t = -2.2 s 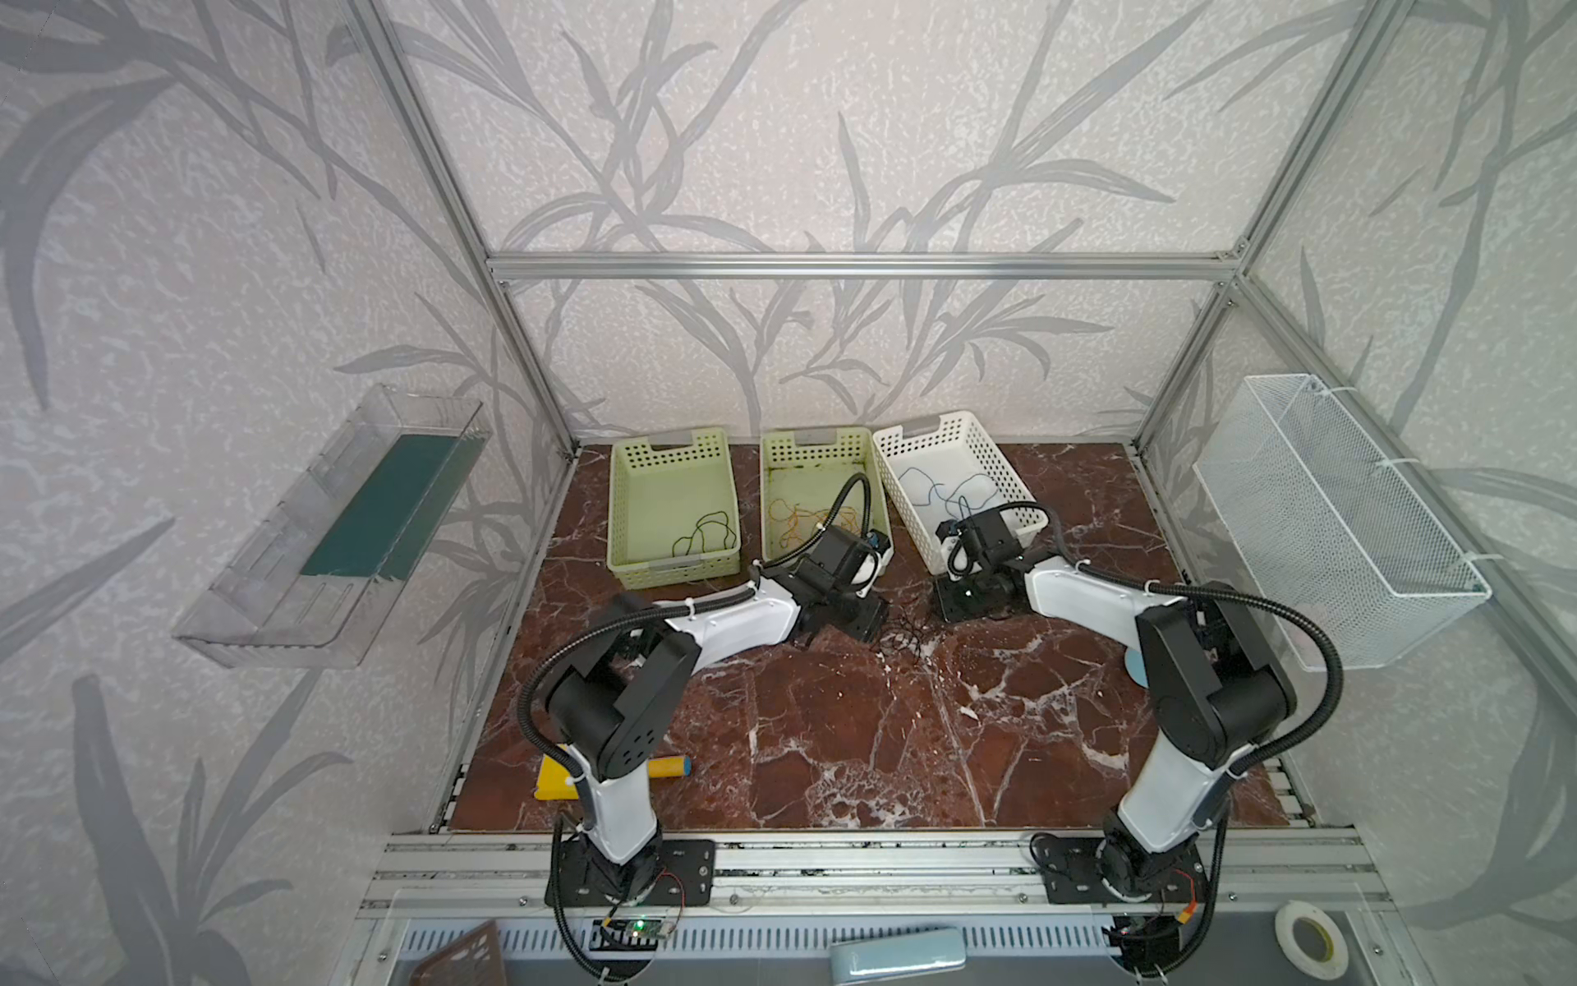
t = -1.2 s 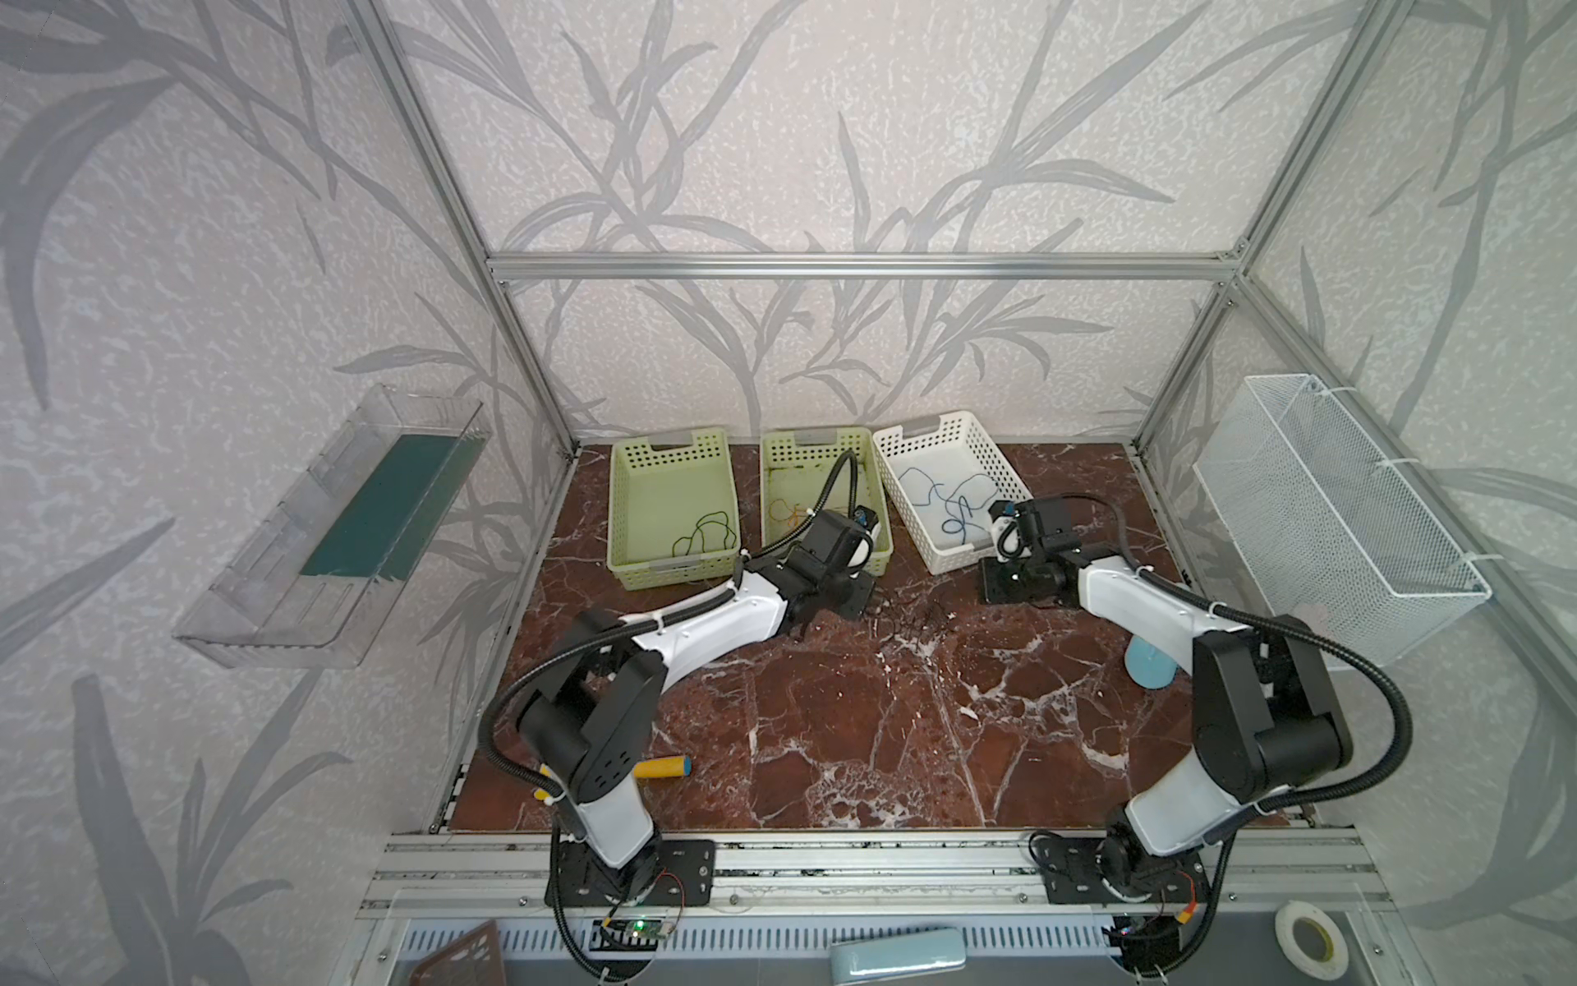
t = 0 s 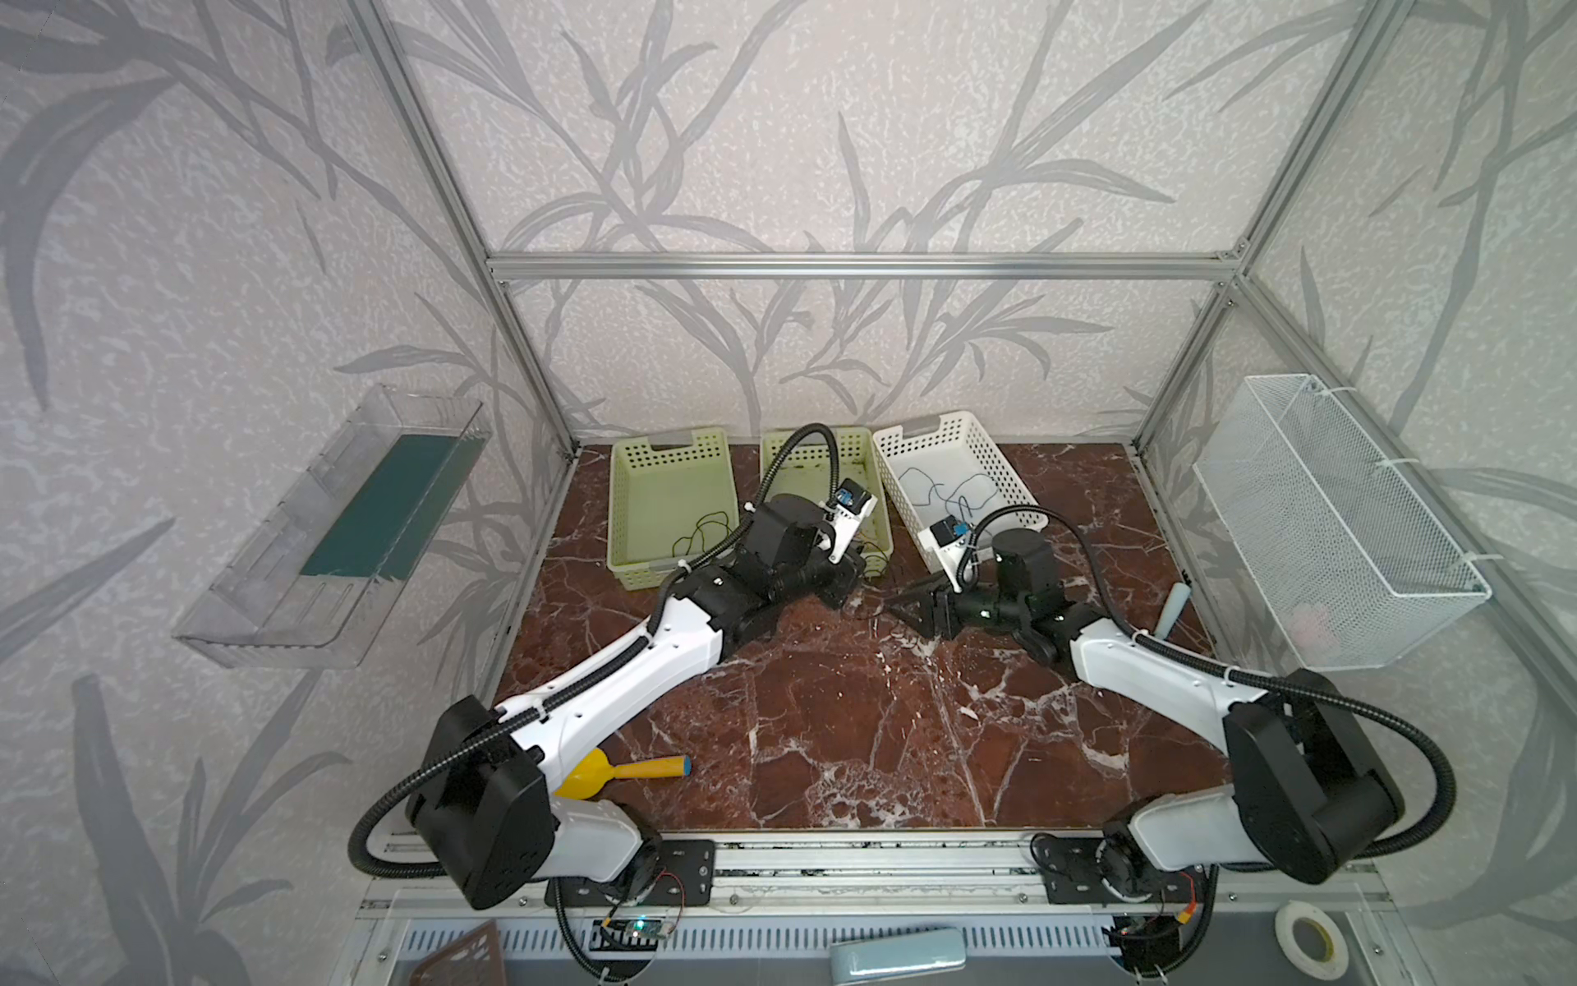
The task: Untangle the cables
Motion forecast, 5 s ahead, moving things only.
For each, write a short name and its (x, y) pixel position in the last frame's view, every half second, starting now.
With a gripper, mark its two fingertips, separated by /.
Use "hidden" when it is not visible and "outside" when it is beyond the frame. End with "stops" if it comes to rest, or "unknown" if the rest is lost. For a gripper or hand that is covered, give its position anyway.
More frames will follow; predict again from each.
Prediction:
black cable: (880, 606) (871, 577) (860, 534) (827, 526) (794, 518) (748, 514) (701, 518) (686, 528) stops
robot's left gripper: (862, 549)/(863, 549) (864, 526)/(864, 526) (803, 446)/(803, 446) (711, 415)/(711, 415) (667, 445)/(667, 445) (654, 501)/(654, 501) (635, 514)/(636, 513) (601, 505)/(647, 494) (643, 489)/(687, 485) (810, 533)/(838, 547) (887, 630)/(902, 643)
robot's right gripper: (886, 604)/(905, 589) (882, 586)/(886, 583) (902, 601)/(904, 600) (926, 590)/(927, 589) (912, 538)/(913, 537) (817, 505)/(819, 504) (725, 500)/(726, 499) (696, 508)/(704, 503) (694, 508)/(723, 485) (891, 478)/(916, 469) (942, 595)/(964, 592)

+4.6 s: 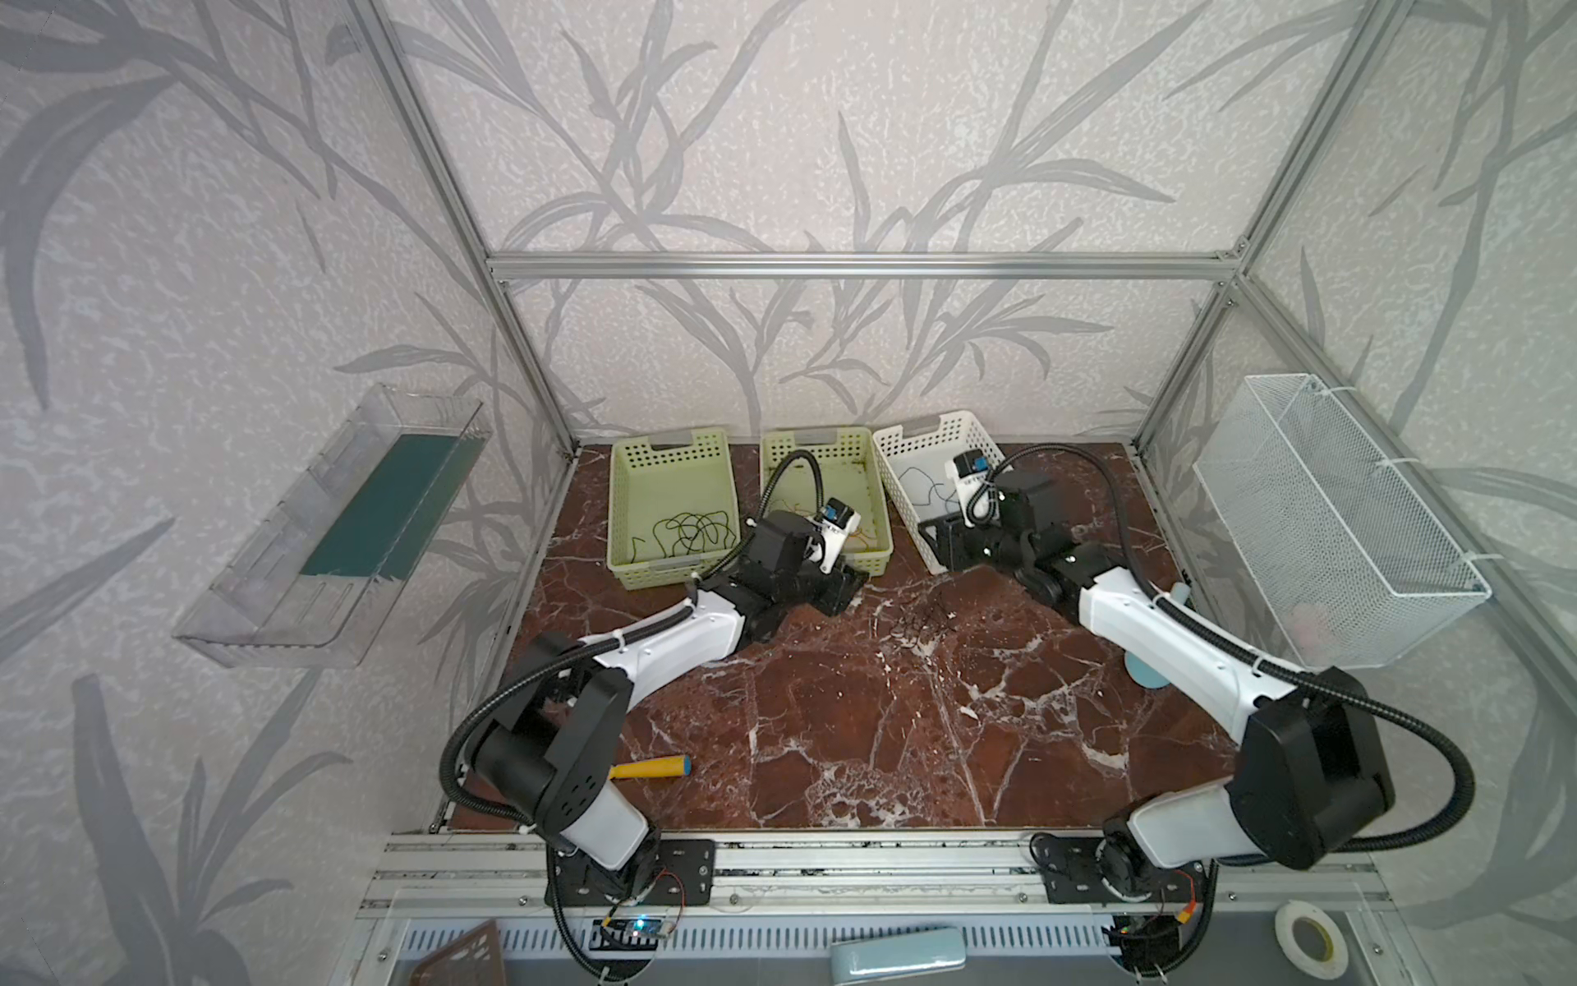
black cable: (924, 646) (924, 646) (924, 646) (924, 646) (918, 635) (907, 614) (892, 585) (878, 554) (866, 508) (805, 502) (764, 497)
robot's left gripper: (843, 561)/(865, 576) (895, 645)/(911, 660) (895, 648)/(911, 662) (907, 654)/(910, 656) (915, 607)/(915, 607) (914, 546)/(915, 546) (918, 504)/(918, 504) (911, 485)/(911, 485) (844, 406)/(844, 406) (767, 363)/(768, 363) (686, 347)/(686, 347)
robot's right gripper: (920, 526)/(944, 519) (941, 601)/(964, 597) (948, 603)/(970, 600) (953, 605)/(973, 602) (945, 610)/(977, 603) (921, 612)/(950, 596) (889, 596)/(914, 576) (867, 563)/(873, 557) (863, 597)/(865, 594) (852, 614)/(855, 611) (845, 601)/(846, 599)

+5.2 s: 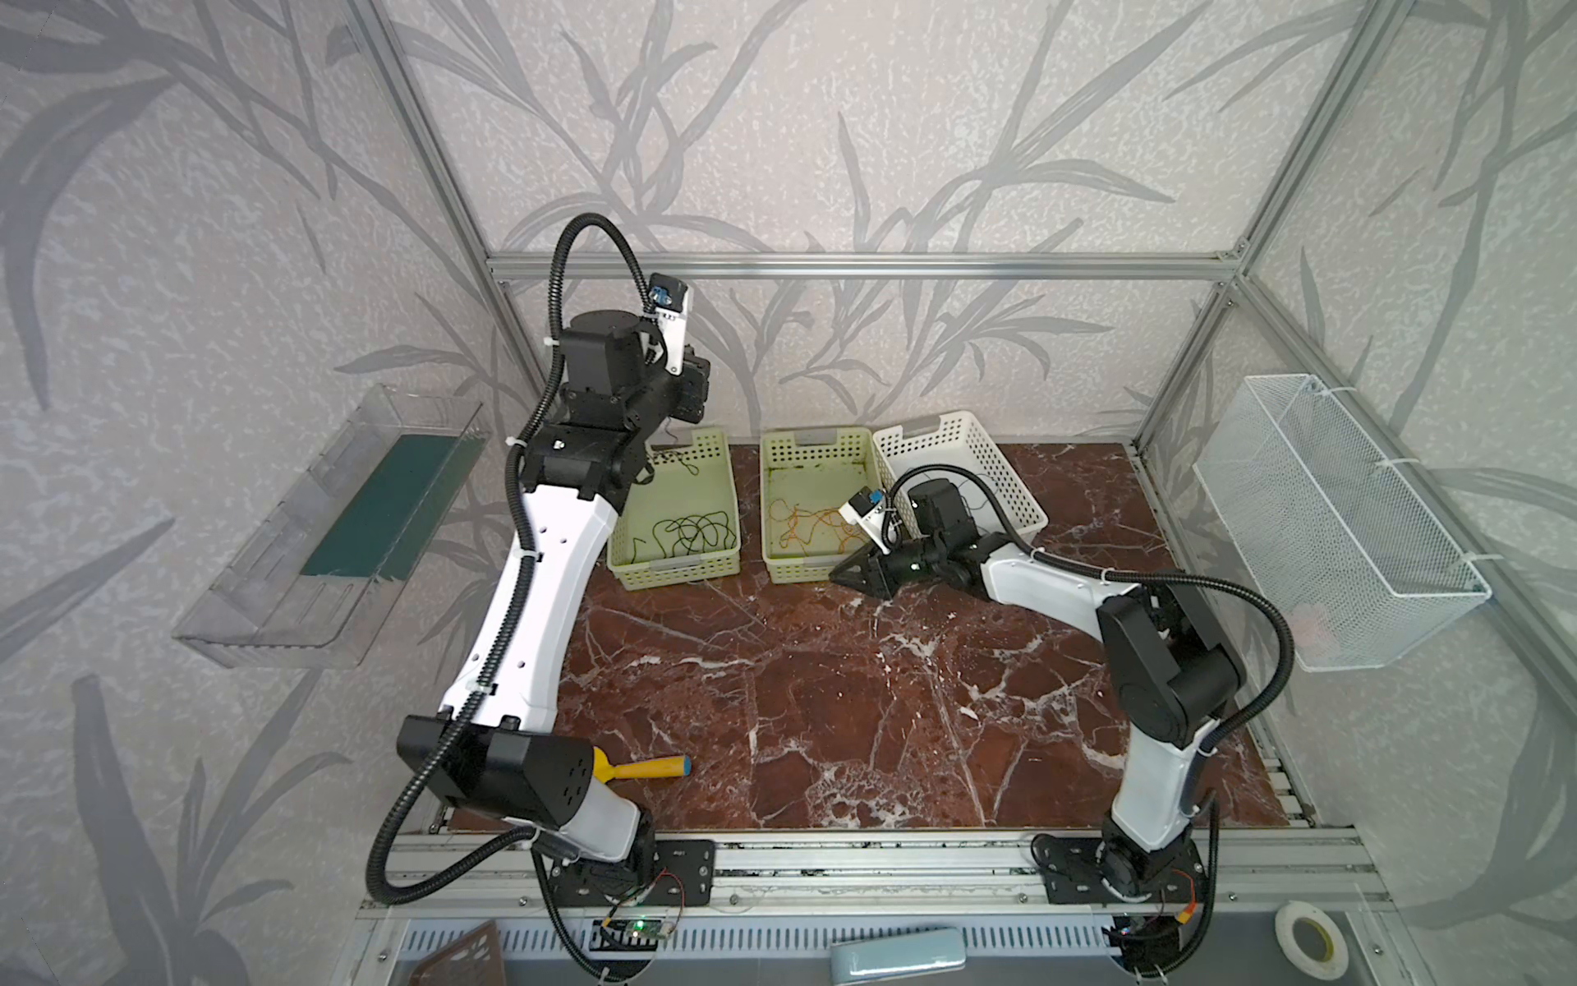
black cable: (754, 495) (759, 476) (787, 464) (796, 483) (811, 486) (815, 493) (817, 498) (808, 497) (789, 488) (770, 471) (707, 492)
robot's left gripper: (690, 352)/(690, 352) (730, 354)/(730, 354) (773, 362)/(773, 362) (797, 376)/(797, 376) (807, 392)/(807, 392) (816, 404)/(816, 404) (823, 410)/(823, 410) (802, 404)/(802, 404) (736, 365)/(736, 365) (672, 315)/(672, 315) (636, 388)/(637, 388)
robot's right gripper: (829, 579)/(834, 573) (789, 548)/(806, 527) (788, 552)/(801, 528) (807, 583)/(816, 561) (823, 573)/(831, 546) (828, 575)/(833, 554) (821, 574)/(823, 565) (832, 572)/(832, 570) (869, 571)/(870, 570) (892, 587)/(893, 586) (761, 507)/(762, 506)

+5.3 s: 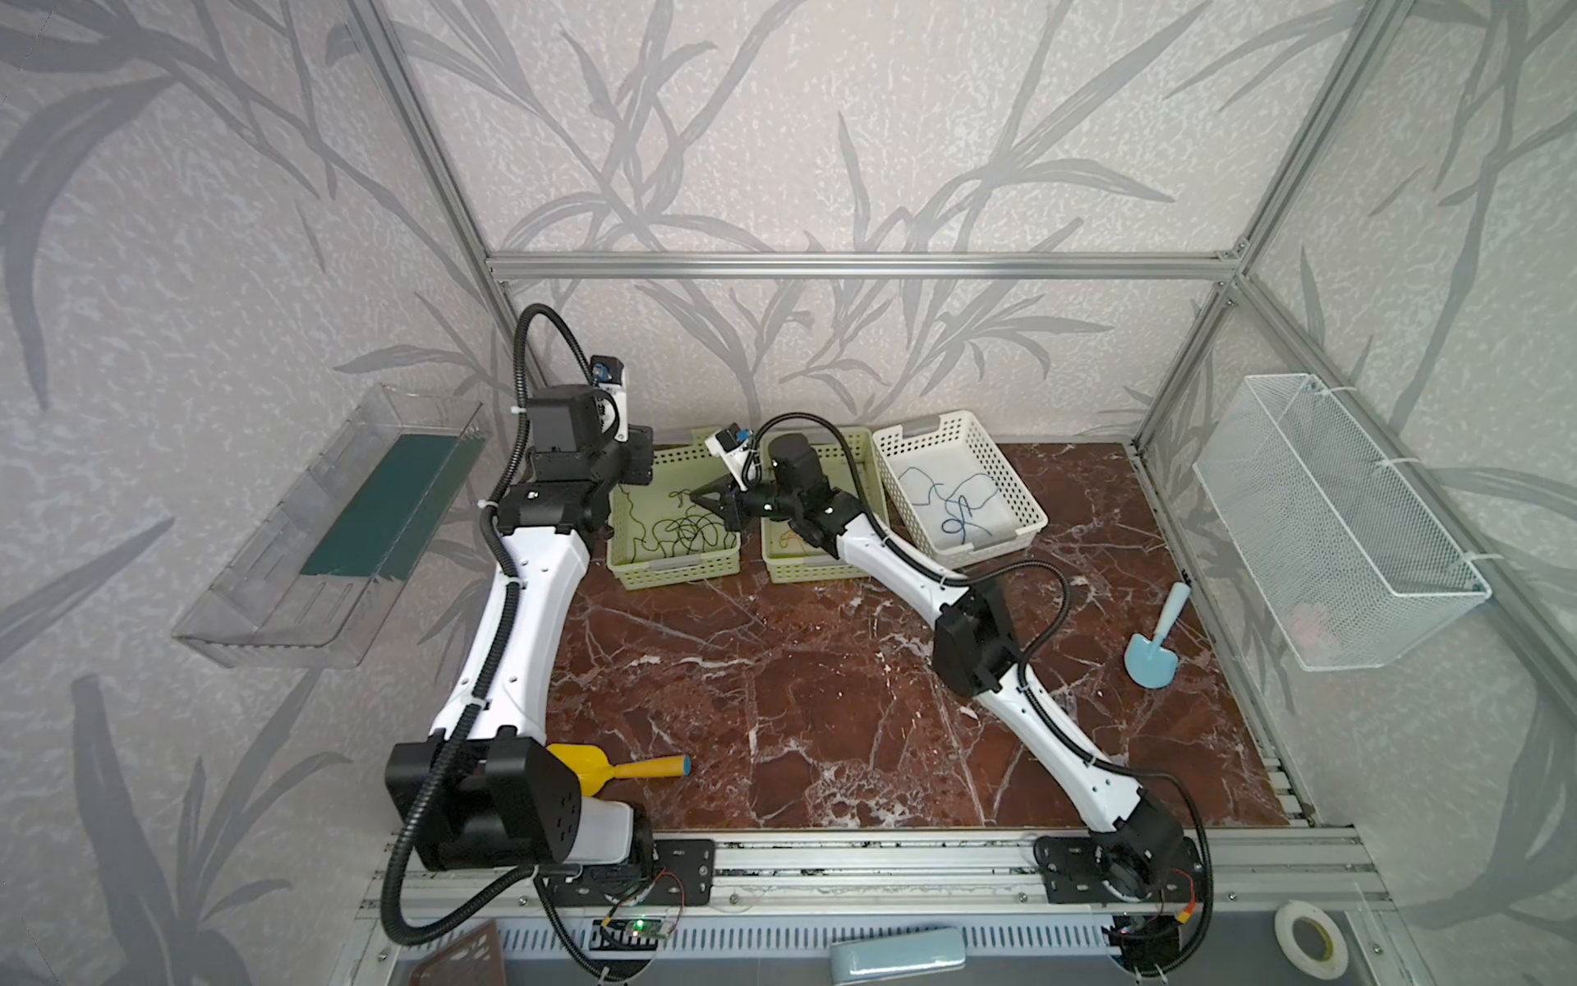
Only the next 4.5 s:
robot's left gripper: (629, 431)/(629, 431) (633, 460)/(633, 460) (623, 457)/(675, 450) (627, 551)/(685, 543) (620, 559)/(680, 553) stops
robot's right gripper: (688, 497)/(689, 495) (680, 526)/(700, 509) (706, 517)/(742, 484) (961, 552)/(1018, 539) (1001, 598)/(1058, 587) (999, 583)/(1057, 571) stops

